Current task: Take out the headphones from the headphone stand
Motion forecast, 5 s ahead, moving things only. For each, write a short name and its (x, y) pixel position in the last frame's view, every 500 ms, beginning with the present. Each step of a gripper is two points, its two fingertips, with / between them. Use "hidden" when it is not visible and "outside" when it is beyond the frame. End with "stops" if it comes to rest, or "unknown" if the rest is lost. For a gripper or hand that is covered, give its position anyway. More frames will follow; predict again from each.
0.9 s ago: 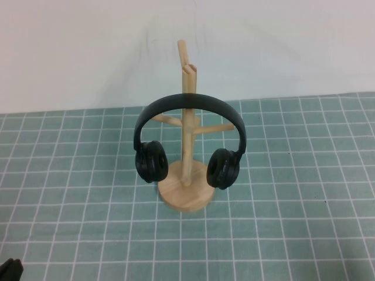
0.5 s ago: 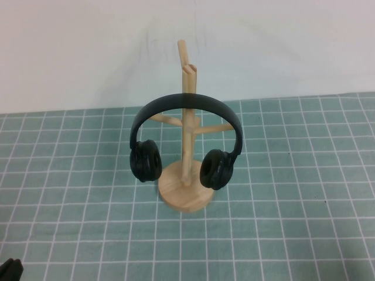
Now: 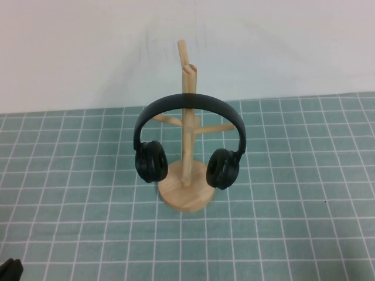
black headphones: (190, 141) (187, 141) (186, 141) (188, 141) (187, 141) (187, 141) (189, 141) (188, 141) (188, 141) (194, 141) (194, 152)
right gripper: outside outside outside outside outside outside (316, 130)/(339, 91) (270, 133)/(293, 96) (229, 136)/(249, 106) (226, 121)/(237, 105) (223, 109)/(229, 100)

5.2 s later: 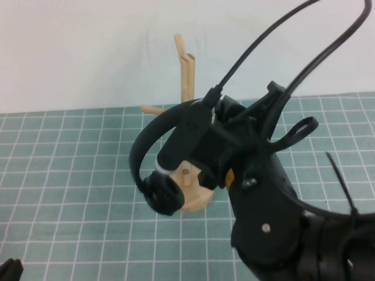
black headphones: (191, 159) (244, 194) (295, 217) (321, 211) (321, 221) stops
right gripper: (219, 108)/(225, 100) (276, 144)/(282, 137) (332, 170)/(338, 163) (353, 171)/(361, 163) (344, 188)/(353, 179) outside outside outside outside outside outside

